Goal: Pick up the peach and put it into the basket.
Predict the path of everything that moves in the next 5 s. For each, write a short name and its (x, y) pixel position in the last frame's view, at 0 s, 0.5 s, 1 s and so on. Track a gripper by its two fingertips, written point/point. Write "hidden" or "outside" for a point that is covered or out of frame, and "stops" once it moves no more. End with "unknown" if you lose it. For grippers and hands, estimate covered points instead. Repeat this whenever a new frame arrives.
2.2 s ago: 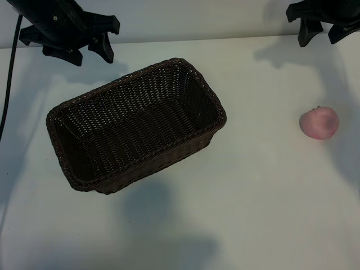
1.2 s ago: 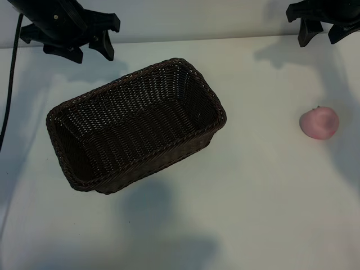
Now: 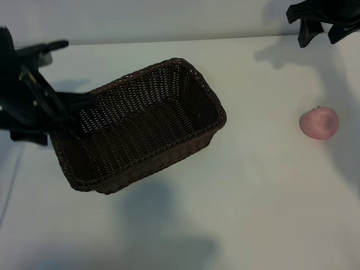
dark brown wicker basket: (136, 125) (136, 125) (136, 125) (136, 125) (143, 123) (156, 108) (169, 89) (183, 77) (201, 89) (208, 95) (210, 94)
left gripper: (46, 145)/(81, 137) (51, 161)/(85, 151) (56, 169)/(88, 159) (62, 167)/(78, 161) (68, 157)/(79, 152) (66, 132)/(78, 128) (77, 105)/(89, 103) (96, 85)/(107, 84) (121, 92)/(132, 91) (129, 101)/(141, 100) (128, 100)/(151, 96)

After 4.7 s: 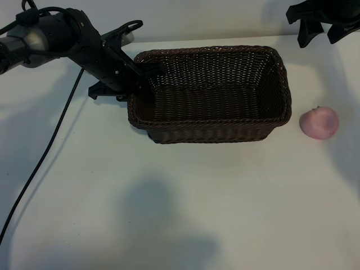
pink peach: (319, 123) (319, 123) (319, 123) (319, 123) (319, 123) (321, 123) (324, 122) (327, 122) (324, 85) (291, 65) (238, 87)
left gripper: (130, 101)/(145, 100) (125, 98)/(154, 92) (83, 72)/(116, 68) (61, 66)/(96, 66) (49, 64)/(85, 65) stops
right gripper: (301, 48)/(332, 44) (301, 48)/(332, 44) (301, 48)/(332, 44) (301, 48)/(332, 44) (306, 51)/(337, 47) (314, 67)/(341, 63) (322, 92)/(340, 88) (329, 118)/(339, 113) (326, 82)/(336, 76) (292, 62)/(303, 55) (238, 84)/(248, 78)

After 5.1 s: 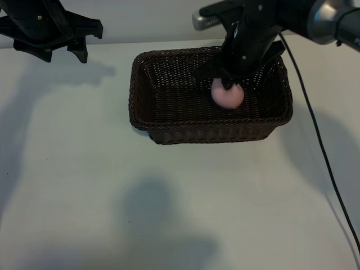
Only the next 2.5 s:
pink peach: (227, 93) (225, 106) stops
right gripper: (227, 90)/(236, 84) (221, 90)/(244, 80) (253, 57)/(279, 49) (289, 46)/(315, 41) (293, 51)/(319, 47) (294, 51)/(319, 47)

